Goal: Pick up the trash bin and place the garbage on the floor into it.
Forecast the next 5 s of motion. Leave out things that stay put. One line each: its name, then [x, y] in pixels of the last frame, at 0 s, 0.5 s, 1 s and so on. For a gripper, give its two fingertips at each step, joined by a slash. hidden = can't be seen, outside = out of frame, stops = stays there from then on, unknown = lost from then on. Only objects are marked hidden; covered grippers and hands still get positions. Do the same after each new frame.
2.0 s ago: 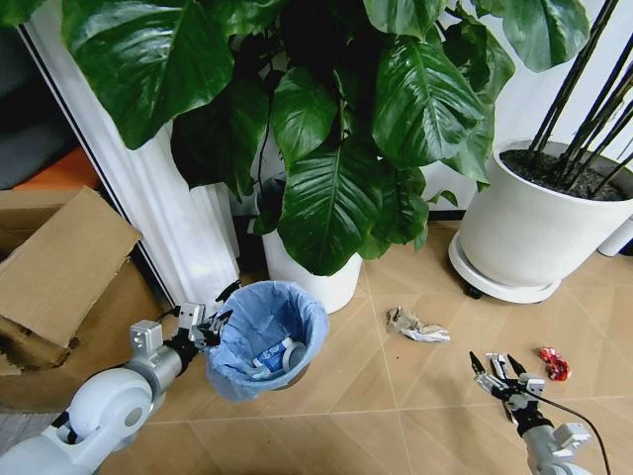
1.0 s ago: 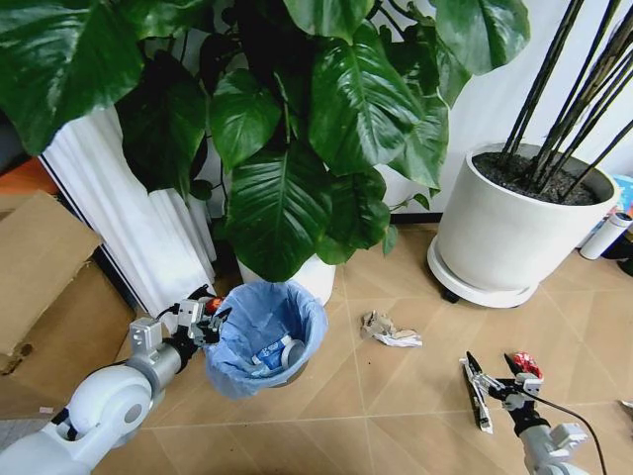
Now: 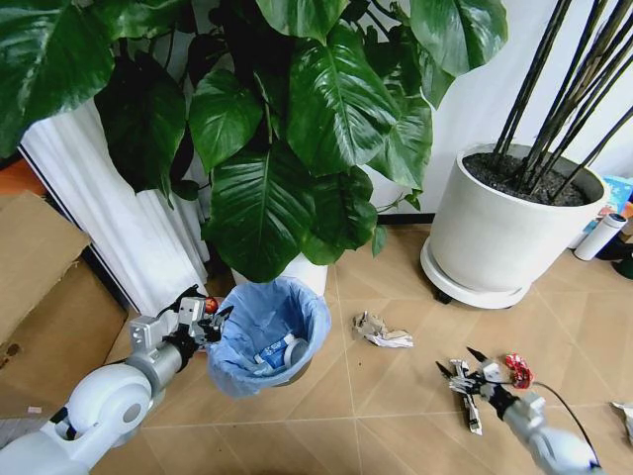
trash bin with blue liner: [268, 336] [263, 336] [261, 333] [260, 332] [260, 332] [261, 333] [264, 340] [269, 346] [271, 349] [273, 353] [274, 354]
crumpled brown and white paper: [381, 332] [381, 332] [381, 332] [378, 331] [378, 328] [386, 323] [404, 309] [398, 296] [355, 307] [311, 318] [296, 321]
robot's left gripper: [230, 309]/[230, 309] [225, 310]/[225, 310] [222, 306]/[222, 306] [221, 304]/[221, 304] [221, 303]/[221, 303] [221, 304]/[222, 304] [225, 313]/[226, 313] [233, 321]/[233, 321] [240, 329]/[240, 329] stops
robot's right gripper: [465, 350]/[439, 363] [426, 337]/[408, 358] [388, 322]/[373, 342] [388, 328]/[371, 346] [392, 339]/[384, 347] [389, 344]/[389, 344] [405, 322]/[405, 322] [421, 313]/[421, 313] [370, 329]/[370, 329] [318, 350]/[318, 350] [299, 335]/[299, 341]

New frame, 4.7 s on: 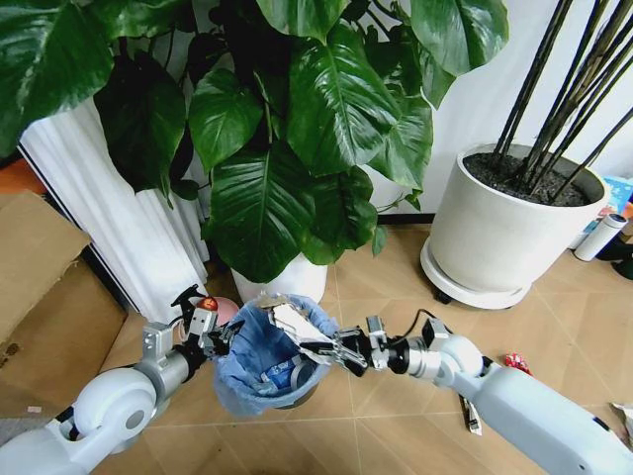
crumpled brown and white paper: [294, 323] [298, 319] [303, 315] [305, 319] [277, 374] [272, 375] [271, 372] [270, 369] [269, 366] [269, 366] [269, 374]
long black and white wrapper: [468, 397] [468, 397] [468, 397] [468, 397] [468, 397] [468, 397] [468, 397] [468, 397] [468, 397] [469, 398] [430, 357]
robot's left gripper: [241, 323]/[241, 323] [241, 324]/[242, 324] [240, 321]/[240, 321] [241, 325]/[241, 325] [240, 324]/[240, 324] [234, 325]/[234, 325] [231, 320]/[232, 320] [229, 317]/[230, 317] [230, 317]/[230, 317] [230, 317]/[230, 317] [233, 323]/[233, 323]
robot's right gripper: [305, 346]/[305, 346] [302, 333]/[302, 348] [316, 320]/[316, 358] [326, 311]/[326, 354] [324, 301]/[322, 343] [428, 290]/[404, 305] [486, 360]/[456, 362] [487, 402]/[457, 397] [478, 414]/[463, 411] [473, 417]/[473, 417] [451, 371]/[451, 371]

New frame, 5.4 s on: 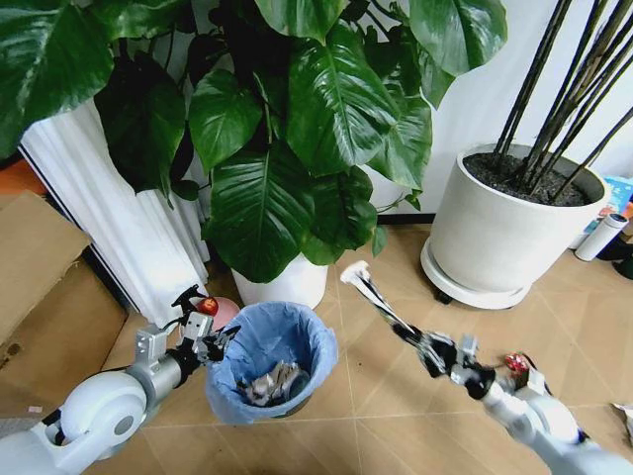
trash bin with blue liner: [271, 362] [277, 355] [276, 352] [276, 351] [274, 347] [274, 343] [276, 346] [279, 349] stops
crumpled brown and white paper: [270, 384] [276, 378] [278, 373] [277, 373] [273, 371] [273, 367] [276, 370] [279, 373] stops
long black and white wrapper: [379, 302] [309, 294] [269, 296] [262, 311] [265, 330] [265, 331] [267, 334] [269, 336] stops
crushed red can: [519, 371] [519, 371] [519, 371] [519, 371] [519, 371] [519, 371] [519, 371] [519, 371] [499, 372] [478, 373] [453, 373]
crumpled white paper: [631, 424] [631, 424] [631, 424] [631, 424] [631, 424] [631, 424] [631, 424] [631, 424] [621, 429] [602, 431] [575, 432]
robot's left gripper: [237, 328]/[237, 328] [242, 324]/[242, 324] [242, 320]/[242, 320] [241, 319]/[241, 319] [238, 317]/[238, 317] [235, 314]/[235, 314] [237, 318]/[237, 318] [240, 321]/[240, 321] stops
robot's right gripper: [396, 327]/[396, 327] [330, 323]/[330, 323] [295, 316]/[295, 316] [301, 311]/[299, 325] [337, 290]/[329, 319] [450, 307]/[424, 320] [507, 379]/[473, 382] [506, 390]/[473, 391] stops

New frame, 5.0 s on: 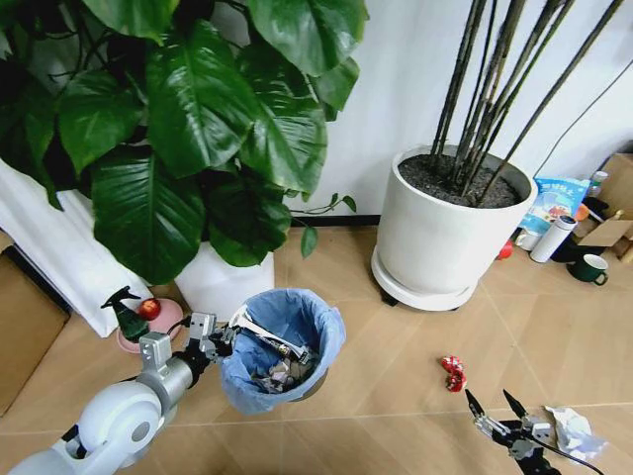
trash bin with blue liner: [282, 350] [284, 350] [284, 350] [282, 350] [276, 347] [267, 344] [263, 343] [264, 341] [266, 340] [266, 346] [273, 347]
crumpled brown and white paper: [282, 375] [284, 375] [284, 375] [282, 375] [277, 371] [269, 365] [265, 364] [266, 362] [268, 361] [267, 368] [273, 370]
long black and white wrapper: [272, 336] [274, 336] [274, 336] [272, 336] [266, 334] [258, 331] [254, 330] [255, 329] [257, 329] [257, 333] [264, 334]
crushed red can: [453, 373] [422, 374] [393, 374] stops
crumpled white paper: [575, 432] [539, 433] [505, 434] [504, 434] [504, 434] [505, 435] [505, 437] [502, 438] [502, 437] [494, 409] [444, 345]
robot's left gripper: [242, 322]/[242, 322] [244, 323]/[244, 323] [244, 323]/[244, 323] [243, 323]/[243, 323] [238, 321]/[238, 321] [227, 319]/[228, 319] [222, 318]/[222, 318] [224, 317]/[224, 317] [226, 317]/[226, 317] [230, 321]/[230, 321] [234, 321]/[234, 322]
robot's right gripper: [501, 392]/[469, 392] [501, 394]/[469, 395] [503, 395]/[471, 396] [521, 414]/[485, 413] [554, 437]/[513, 430] [541, 446]/[503, 437] [518, 440]/[498, 436] [509, 440]/[509, 440] [511, 441]/[511, 441] [508, 415]/[508, 415] [455, 340]/[455, 340]

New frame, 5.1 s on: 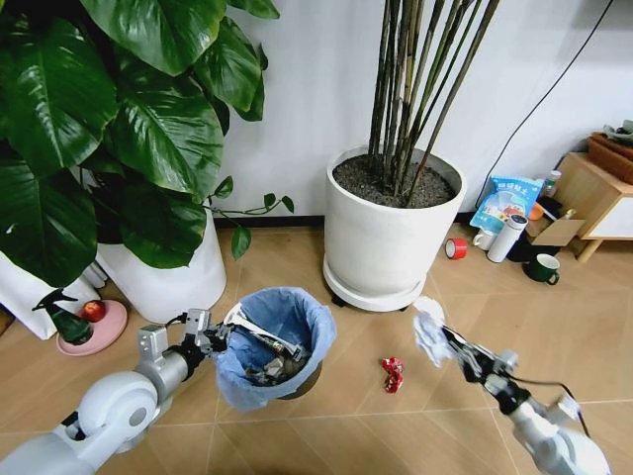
trash bin with blue liner: [275, 347] [275, 348] [273, 348] [273, 346] [273, 344] [273, 341] [273, 339] [273, 337] stops
crumpled brown and white paper: [275, 370] [275, 371] [273, 371] [273, 368] [273, 366] [273, 364] [272, 363] [272, 360] stops
long black and white wrapper: [265, 334] [265, 334] [263, 334] [263, 332] [263, 330] [261, 327] [260, 325] [259, 322] stops
crumpled white paper: [432, 331] [362, 297] [311, 293] [285, 298] [276, 304] [282, 314] [288, 323] stops
robot's left gripper: [237, 321]/[238, 321] [236, 321]/[236, 321] [235, 321]/[235, 321] [235, 318]/[235, 318] [235, 317]/[235, 317] [233, 315]/[233, 315] [233, 314]/[233, 314] [233, 312]/[233, 312] stops
robot's right gripper: [442, 329]/[442, 329] [373, 289]/[373, 289] [321, 290]/[321, 290] [292, 287]/[292, 288] [289, 294]/[287, 301] [312, 273]/[304, 296] [389, 283]/[367, 301] [439, 356]/[412, 369] [416, 381]/[390, 387] [407, 380]/[381, 384] [401, 376]/[383, 379]

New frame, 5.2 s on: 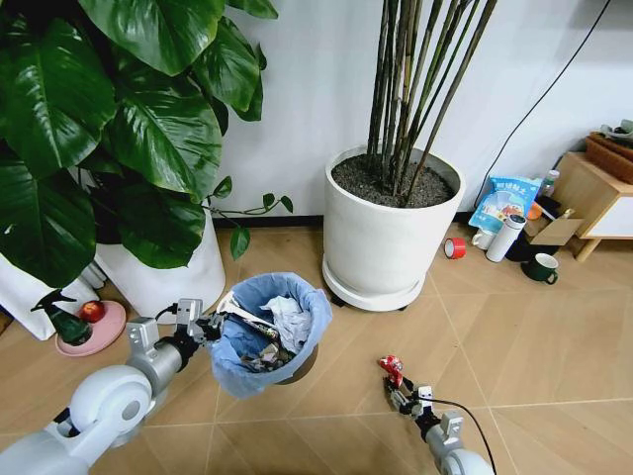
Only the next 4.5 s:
trash bin with blue liner: [270, 333] [270, 335] [271, 337] [288, 341] [296, 338] [296, 336] [295, 334] [289, 332] [270, 330] [247, 341]
crumpled brown and white paper: [270, 356] [270, 358] [271, 359] [286, 364] [295, 360] [296, 359] [295, 358] [290, 356] [271, 353] [249, 364]
long black and white wrapper: [257, 319] [258, 320] [258, 321] [275, 325] [285, 322] [286, 320] [284, 319] [278, 317] [257, 316] [233, 327]
crushed red can: [392, 372] [406, 354] [420, 336] [380, 275] [328, 277] [308, 302] [297, 328] [286, 342] [267, 339] [246, 350]
crumpled white paper: [288, 322] [288, 323] [289, 325] [306, 330] [317, 328] [317, 326] [316, 324] [311, 322] [292, 319] [269, 330]
robot's left gripper: [230, 309]/[230, 309] [230, 309]/[230, 309] [230, 313]/[230, 313] [250, 314]/[250, 314] [261, 309]/[261, 309] [263, 309]/[263, 309] [259, 307]/[259, 307] [255, 307]/[255, 307] [232, 305]/[232, 305] [212, 314]/[213, 314]
robot's right gripper: [400, 378]/[387, 379] [395, 380]/[392, 380] [424, 349]/[422, 351] [387, 277]/[385, 280] [321, 287]/[320, 290] [306, 291]/[305, 294] [308, 289]/[302, 305] [320, 280]/[309, 312] [384, 264]/[366, 289] [529, 300]/[492, 308]

